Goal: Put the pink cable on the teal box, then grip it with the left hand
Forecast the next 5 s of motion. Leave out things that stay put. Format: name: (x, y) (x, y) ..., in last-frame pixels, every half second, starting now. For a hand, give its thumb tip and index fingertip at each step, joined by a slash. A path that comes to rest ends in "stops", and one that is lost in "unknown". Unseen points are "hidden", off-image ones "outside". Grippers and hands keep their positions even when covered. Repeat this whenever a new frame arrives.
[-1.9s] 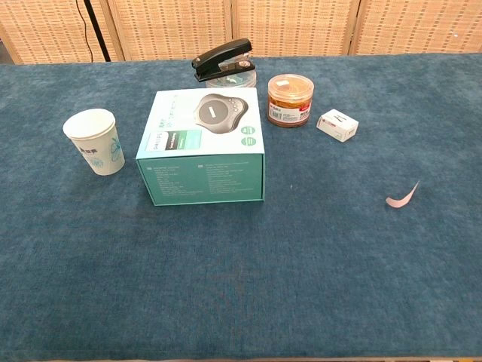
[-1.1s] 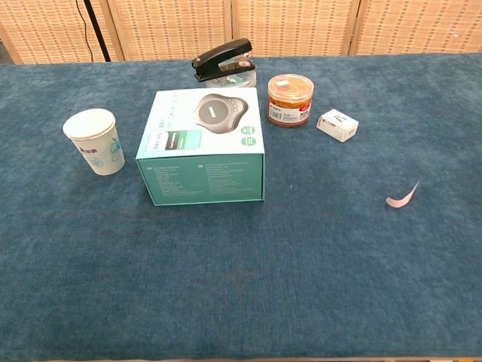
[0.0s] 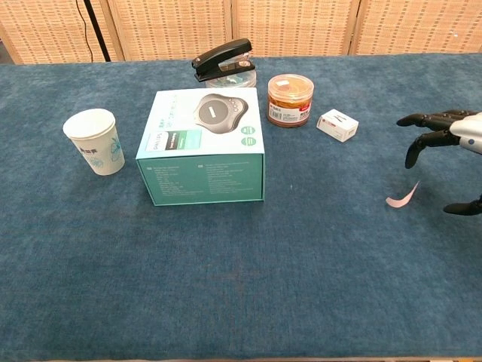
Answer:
pink cable strip: (403, 200) (403, 200) (403, 200) (403, 200) (406, 179) (398, 129) (340, 72) (289, 81) (268, 86) (251, 96) (229, 107)
right robot hand: (445, 210)/(408, 167) (432, 204)/(406, 178) (430, 199)/(414, 182) (423, 195)/(413, 185) (421, 179)/(420, 171) (410, 130)/(414, 123) (355, 72)/(358, 64) (305, 79)/(306, 72) (287, 82)/(287, 76) (270, 93)/(268, 85) (251, 100)/(239, 85)

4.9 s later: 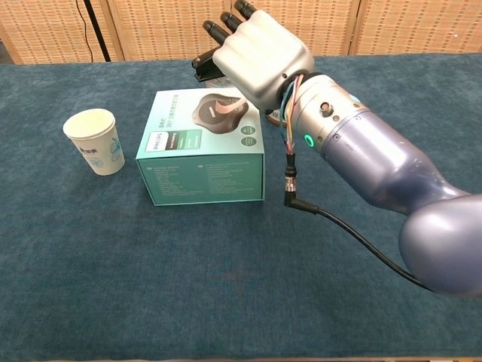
left robot hand: outside outside outside outside outside (50, 56)/(75, 21) (167, 86)/(166, 60) (221, 115)/(208, 89) (229, 130)/(215, 103) (222, 132)/(208, 107) (225, 135)/(211, 110)
right robot hand: (250, 101)/(246, 94) (254, 95)/(212, 53) (304, 36)/(273, 9) outside outside outside outside outside outside outside outside

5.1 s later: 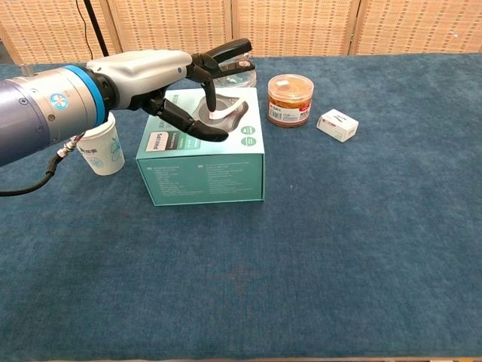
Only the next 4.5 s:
left robot hand: (226, 136)/(212, 110) (227, 138)/(213, 113) (233, 142)/(218, 116) (231, 137)/(216, 112) (226, 139)/(212, 113) (224, 142)/(211, 116) (219, 139)/(206, 114) (221, 139)/(207, 116) (221, 137)/(208, 114) (212, 123)/(199, 100)

